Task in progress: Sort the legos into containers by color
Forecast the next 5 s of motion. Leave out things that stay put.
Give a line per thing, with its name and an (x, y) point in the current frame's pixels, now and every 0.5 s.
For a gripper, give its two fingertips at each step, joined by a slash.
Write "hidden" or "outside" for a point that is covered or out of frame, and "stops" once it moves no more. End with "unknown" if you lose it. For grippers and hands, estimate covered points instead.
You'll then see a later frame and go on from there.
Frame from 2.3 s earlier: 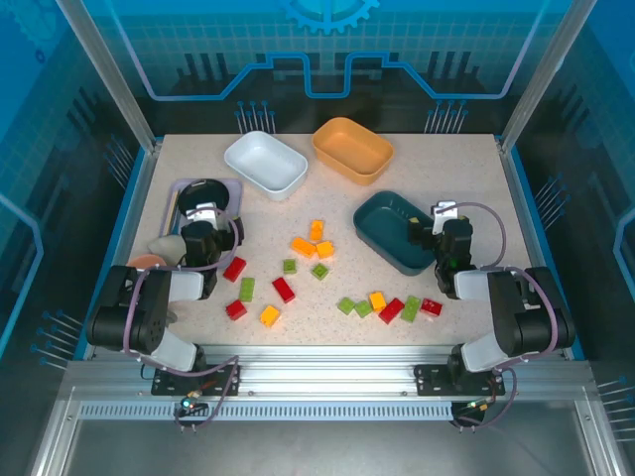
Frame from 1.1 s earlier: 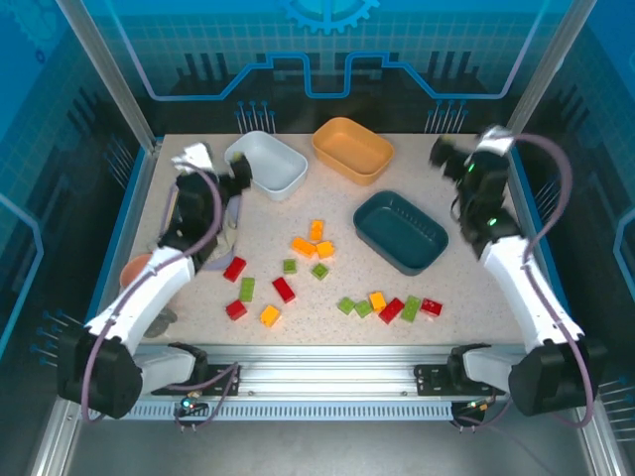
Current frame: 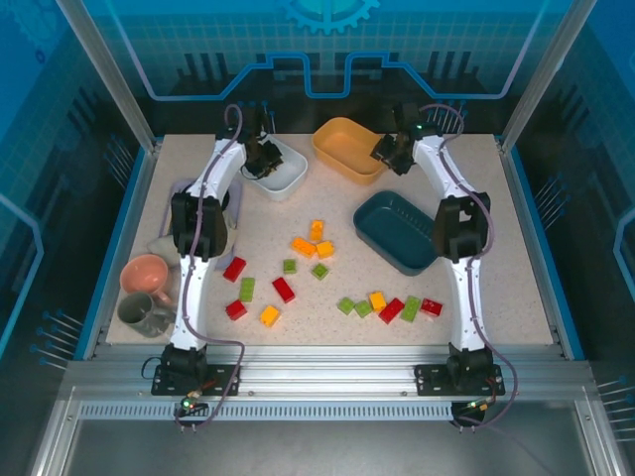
white container: (266, 165) (280, 172) (285, 181) (283, 192) (279, 199) (276, 204) stops
orange container: (352, 151) (351, 158) (355, 168) (343, 168) (330, 171) (329, 179) (331, 184) stops
dark teal container: (401, 233) (401, 233) (403, 239) (404, 241) (404, 241) (406, 242) (408, 244) (408, 244) (407, 244) (428, 208) (400, 180)
robot's left gripper: (274, 170)/(277, 167) (303, 189)/(305, 188) (309, 202)/(311, 201) (300, 223)/(301, 222) (284, 230)/(285, 229) (276, 235)/(277, 235) (276, 220)/(282, 218) (299, 216)/(313, 210) (298, 223)/(313, 217) (292, 224)/(308, 218) (264, 219)/(271, 215)
robot's right gripper: (376, 159)/(389, 168) (382, 174)/(385, 176) (390, 190)/(392, 191) (380, 186)/(382, 187) (356, 197)/(358, 198) (359, 211)/(361, 213) (366, 205)/(379, 217) (433, 245)/(451, 258) (435, 275)/(442, 280) (465, 244)/(465, 244) (408, 192)/(409, 192)

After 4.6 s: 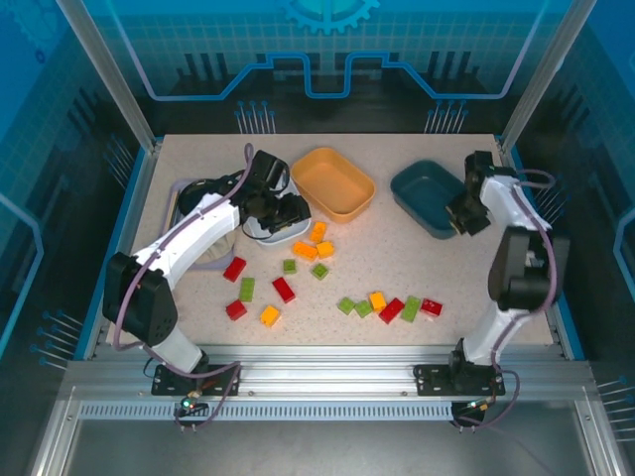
orange container: (332, 184) (331, 189) (330, 206) (336, 214) stops
dark teal container: (434, 199) (391, 175) (380, 188) (390, 198) stops
short red lego brick: (431, 307) (431, 307) (431, 307) (431, 307) (431, 307) (431, 307) (431, 307) (432, 268) (426, 227) (395, 200) (396, 206)
stepped yellow lego brick: (317, 231) (316, 233) (310, 243) (310, 246) (313, 245) hidden hidden hidden hidden (313, 245) (313, 245)
long yellow lego brick: (305, 251) (305, 251) (304, 261) (305, 266) stops
square yellow lego brick: (324, 249) (324, 249) (326, 259) stops
robot's left gripper: (290, 223)/(305, 217) (262, 219)/(267, 216) (277, 208)/(280, 206) (294, 203)/(298, 201) (294, 187)/(305, 182) (312, 233)/(333, 229) (308, 256)/(328, 253) (318, 261)/(335, 259) (307, 234)/(326, 228) (268, 275)/(289, 265) (257, 312)/(284, 310)
robot's right gripper: (457, 229)/(457, 229) (400, 191)/(400, 191) (396, 229)/(396, 229) (392, 227)/(400, 240) (411, 233)/(427, 250) (425, 293)/(444, 326) (426, 293)/(429, 323) (427, 303)/(428, 313) (412, 199)/(418, 207) (386, 199)/(402, 212) (363, 183)/(390, 196)

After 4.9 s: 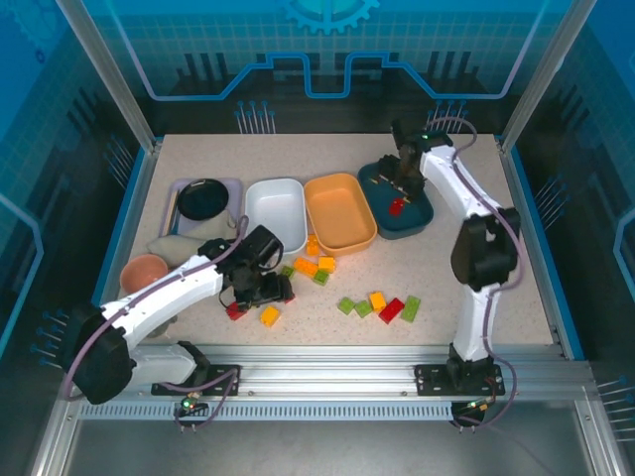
yellow lego brick: (269, 315) (269, 315) (269, 317) (269, 265) (272, 232) (275, 234) hidden hidden (275, 234) stops
long green lego brick: (411, 308) (411, 308) (411, 308) (411, 308) (411, 308) (411, 308) (411, 308) (408, 283) (373, 245) (340, 226) (337, 227)
robot's left gripper: (259, 304)/(285, 299) (256, 315)/(283, 316) (267, 315)/(278, 316) (268, 257)/(280, 256) (267, 230)/(277, 228) (268, 229)/(289, 225) (305, 240)/(326, 234) (316, 268)/(335, 262) (291, 255)/(312, 247) (257, 278)/(279, 267) (246, 294)/(266, 283)
robot's right gripper: (378, 182)/(402, 197) (356, 253)/(379, 260) (361, 271)/(381, 276) (359, 256)/(378, 259) (386, 271)/(410, 279) (405, 301)/(429, 316) (404, 299)/(422, 311) (412, 303)/(421, 310) (365, 224)/(375, 228) (333, 220)/(347, 222) (331, 211)/(350, 212)

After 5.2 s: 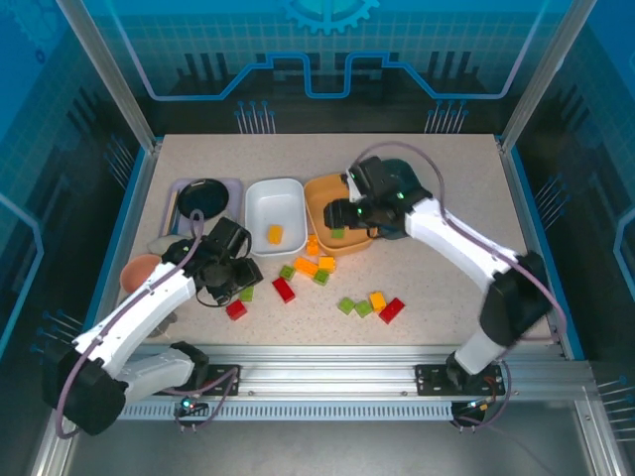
long green lego brick: (247, 290) (247, 290) (248, 290) (250, 291) (263, 255) (289, 237) (324, 224) (353, 214) stops
yellow lego brick: (377, 301) (377, 301) (377, 301) (377, 301) (377, 301) (377, 301) (377, 301) (377, 301) (377, 301) (377, 301) (367, 274)
robot's left gripper: (234, 292)/(255, 280) (235, 290)/(257, 285) (240, 287)/(257, 284) (242, 287)/(254, 285) (242, 271)/(252, 269) (314, 209)/(324, 206) (345, 202)/(356, 198) (341, 205)/(360, 198) (300, 241)/(322, 231) (286, 268)/(307, 257) (279, 268)/(300, 257)
robot's right gripper: (329, 219)/(348, 219) (324, 257)/(342, 254) (320, 264)/(340, 259) (320, 264)/(341, 260) (332, 251)/(353, 249) (369, 223)/(392, 231) (380, 227)/(402, 237) (379, 262)/(403, 266) (369, 302)/(390, 298) (370, 301)/(388, 298) (371, 287)/(381, 285)

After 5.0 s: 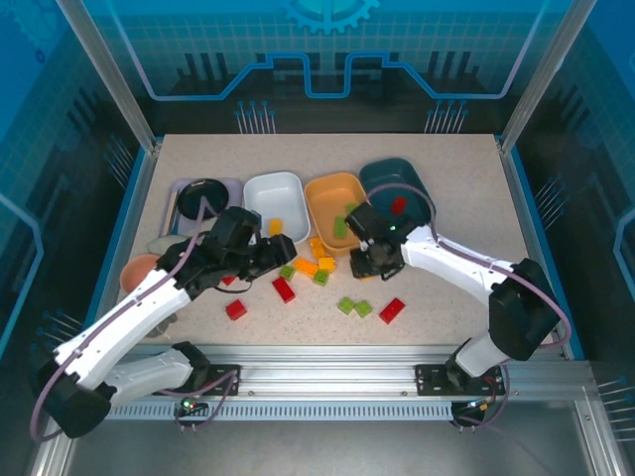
yellow lego brick: (366, 272) hidden (291, 230) stops
square green lego brick: (345, 305) (345, 305) (345, 305) (345, 305) (345, 305) (345, 305) (345, 302) (337, 257) (329, 217) (330, 214) (331, 211)
robot's left gripper: (271, 263)/(292, 252) (242, 265)/(265, 252) (236, 274)/(259, 261) (235, 284)/(258, 271) (290, 297)/(312, 291) (328, 302)/(353, 295) (335, 315)/(354, 300) (336, 308)/(344, 302) (325, 214)/(333, 208) (331, 205)/(338, 200) (325, 212)/(344, 200)
robot's right gripper: (360, 271)/(370, 269) (291, 224)/(301, 222) (280, 228)/(299, 225) (284, 216)/(301, 211) (361, 283)/(380, 276) (390, 294)/(411, 290) (394, 296)/(415, 293) (396, 296)/(417, 294) (381, 256)/(402, 263) (369, 221)/(391, 234) (389, 267)/(411, 290)

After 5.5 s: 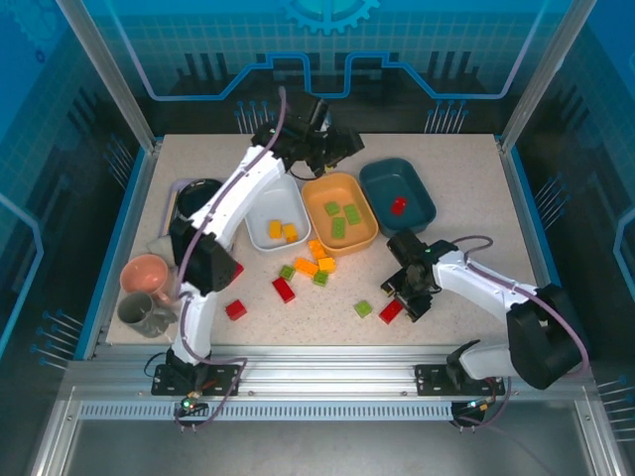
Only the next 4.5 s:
square green lego brick: (363, 308) (363, 308) (363, 308) (363, 308) (363, 308) (363, 308) (363, 308) (363, 308) (354, 273) (339, 220)
long red lego brick: (392, 310) (397, 290) (400, 269) (396, 236) (391, 203) (390, 192) stops
robot's left gripper: (335, 165)/(358, 151) (305, 211)/(328, 197) (272, 264)/(297, 253) (235, 297)/(260, 282) (233, 311)/(255, 295) (275, 300)/(293, 290) (347, 304)/(373, 305) (350, 310)/(374, 312) (354, 308)/(366, 309) (340, 223)/(352, 221)
robot's right gripper: (390, 296)/(407, 314) (390, 305)/(398, 314) (411, 215)/(419, 221) (388, 175)/(396, 178) (384, 184)/(399, 190) (385, 168)/(403, 173) (409, 242)/(432, 243) (427, 264)/(450, 264) (425, 267)/(447, 266) (402, 258)/(422, 257)

